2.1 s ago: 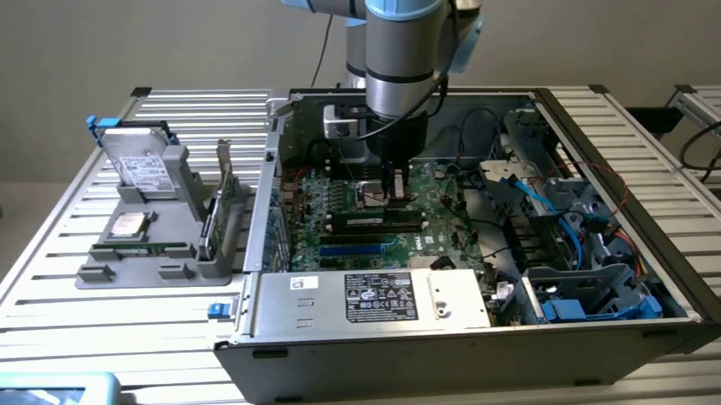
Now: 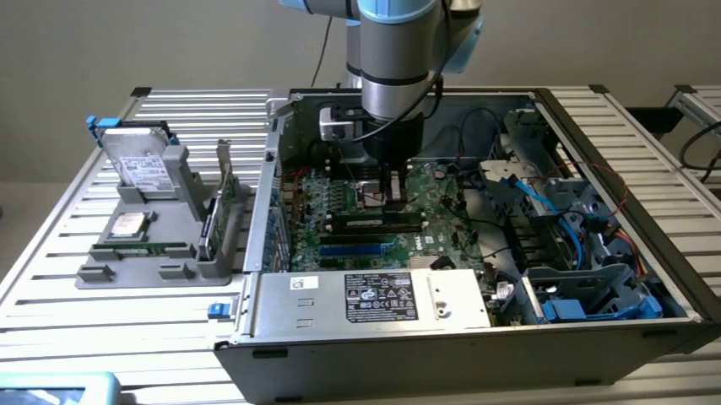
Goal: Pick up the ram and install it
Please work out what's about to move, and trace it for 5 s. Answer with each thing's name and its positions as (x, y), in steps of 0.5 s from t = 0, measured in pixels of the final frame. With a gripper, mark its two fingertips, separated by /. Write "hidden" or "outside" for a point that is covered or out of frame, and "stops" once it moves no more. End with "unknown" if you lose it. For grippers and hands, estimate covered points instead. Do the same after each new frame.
gripper: (388, 216)/(389, 221) (389, 214)/(389, 219) (391, 211)/(392, 215) (392, 208)/(393, 212) (402, 208)/(402, 212) stops

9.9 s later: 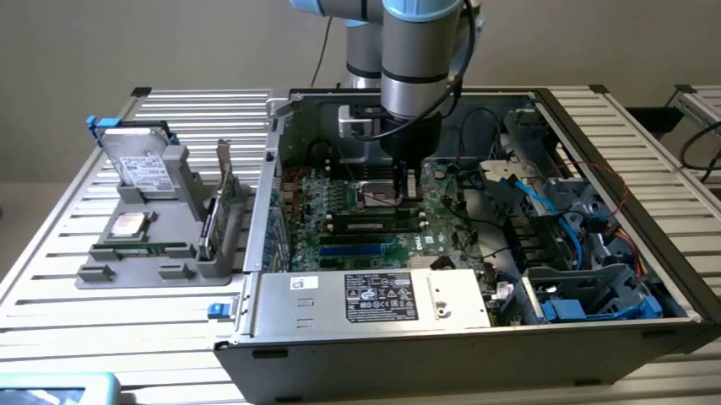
gripper: (401, 218)/(401, 218) (396, 216)/(396, 216) (389, 215)/(389, 216) (379, 216)/(379, 216) (373, 216)/(373, 216) stops

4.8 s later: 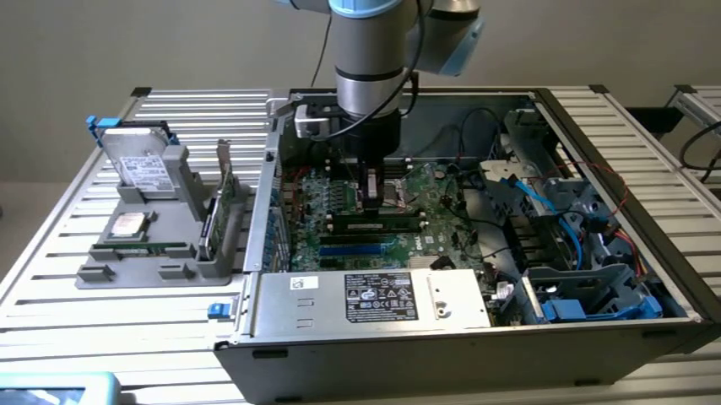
gripper: (370, 218)/(370, 218) (369, 218)/(369, 218) (369, 219)/(369, 219) (369, 219)/(369, 220) (369, 220)/(369, 220) (369, 218)/(369, 219) (373, 212)/(373, 212) (380, 211)/(380, 211) (387, 211)/(387, 211) stops

